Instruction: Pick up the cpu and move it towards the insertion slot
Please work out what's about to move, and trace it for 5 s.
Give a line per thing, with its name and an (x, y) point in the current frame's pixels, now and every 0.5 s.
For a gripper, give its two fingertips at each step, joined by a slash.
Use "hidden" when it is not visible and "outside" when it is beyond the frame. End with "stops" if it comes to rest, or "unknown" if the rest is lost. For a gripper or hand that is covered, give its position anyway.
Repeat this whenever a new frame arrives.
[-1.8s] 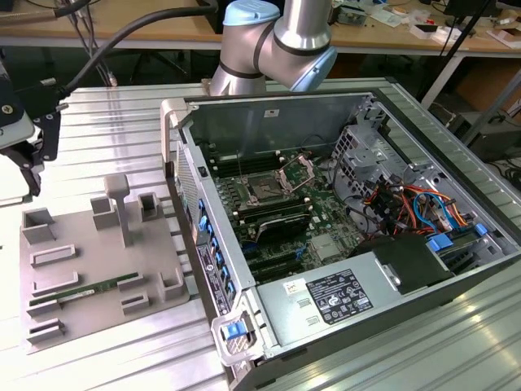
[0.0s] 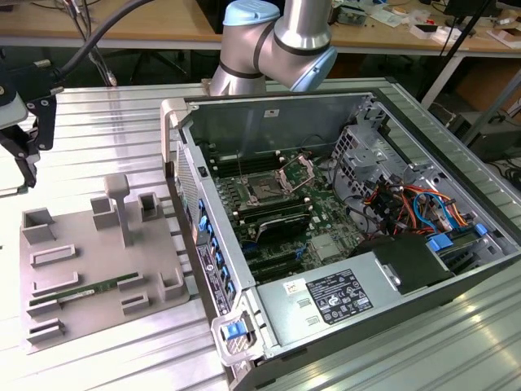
square silver CPU: (0, 177) (4, 176) (7, 176) (11, 175) (18, 175) (25, 174) (33, 173) (40, 173) (48, 172) (57, 171) (65, 170)
gripper: (30, 179)/outside (32, 179)/outside (37, 179)/outside (44, 178)/outside (50, 177)/outside (56, 176)/(4, 185) (62, 175)/(11, 184) (70, 174)/(19, 183) (77, 173)/(27, 182) (84, 172)/(35, 181) (92, 171)/(44, 180)

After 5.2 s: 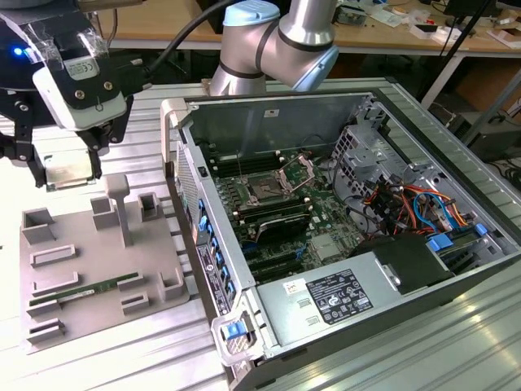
square silver CPU: (68, 169) (74, 169) (80, 168) (87, 167) (93, 166) (98, 166) (104, 165) (112, 164) (118, 163) (123, 163) (129, 162)
gripper: (95, 171)/(47, 179) (102, 170)/(54, 178) (107, 169)/(60, 178) (115, 168)/(69, 176) (120, 168)/(74, 176) (124, 167)/(79, 175) (129, 167)/(84, 174) (137, 165)/(93, 173) (142, 165)/(99, 173) (146, 164)/(104, 172) (152, 164)/(110, 171)

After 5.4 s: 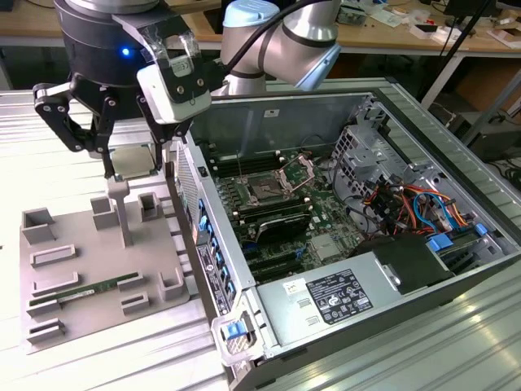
square silver CPU: (133, 162) (136, 162) (141, 161) (147, 161) (153, 160) (159, 159) (165, 159) (171, 158) (176, 158) (180, 157) (184, 157)
gripper: (155, 163)/(114, 171) (160, 163)/(118, 170) (163, 162)/(122, 170) (170, 161)/(130, 169) (175, 161)/(136, 168) (181, 160)/(142, 167) (185, 159)/(147, 166) (191, 159)/(153, 166) (194, 158)/(157, 165) (200, 158)/(163, 164) (203, 157)/(166, 164)

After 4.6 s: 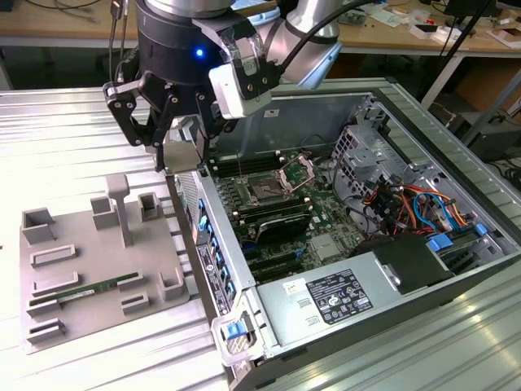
square silver CPU: (181, 157) (185, 156) (189, 156) (195, 156) (200, 155) (205, 154) (209, 154) (214, 153) (220, 153) (225, 153) (231, 152)
gripper: (200, 158)/(163, 164) (204, 157)/(167, 164) (209, 157)/(172, 163) (212, 156)/(176, 163) (217, 156)/(182, 162) (222, 155)/(187, 161) (227, 154)/(193, 161) (231, 154)/(196, 160) (234, 154)/(201, 160) (241, 153)/(207, 159) (247, 152)/(214, 158)

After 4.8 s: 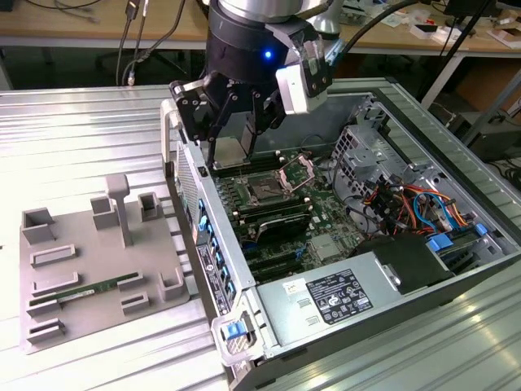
square silver CPU: (229, 152) (234, 152) (239, 151) (244, 150) (249, 150) (253, 149) (258, 148) (260, 146) (263, 144) (267, 145) (272, 146)
gripper: (244, 153)/(211, 159) (250, 152)/(218, 158) (255, 151)/(223, 157) (259, 151)/(228, 157) (263, 150)/(232, 156) (267, 150)/(237, 156) (272, 149)/(241, 155) (272, 144)/(242, 150) (276, 145)/(247, 150) (281, 145)/(252, 150) (285, 146)/(257, 151)

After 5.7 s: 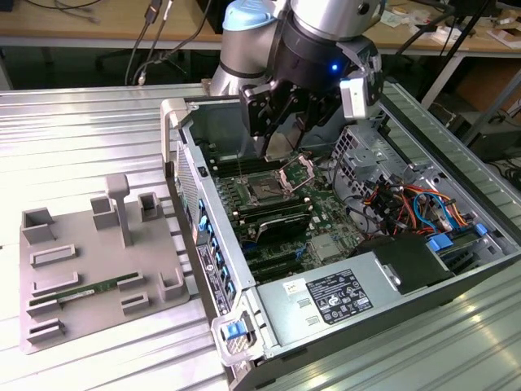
square silver CPU: (278, 147) (281, 147) (283, 147) (286, 147) (289, 147) (291, 147) (294, 148) (296, 149) (300, 150) stops
gripper: (290, 146)/(263, 151) (293, 146)/(266, 151) (296, 146)/(270, 152) (299, 147)/(272, 152) (301, 147)/(275, 152) (303, 147)/(277, 152) (305, 148)/(279, 153) (306, 148)/(281, 153) (310, 150)/(285, 155) (313, 150)/(288, 155) (314, 150)/(290, 155)

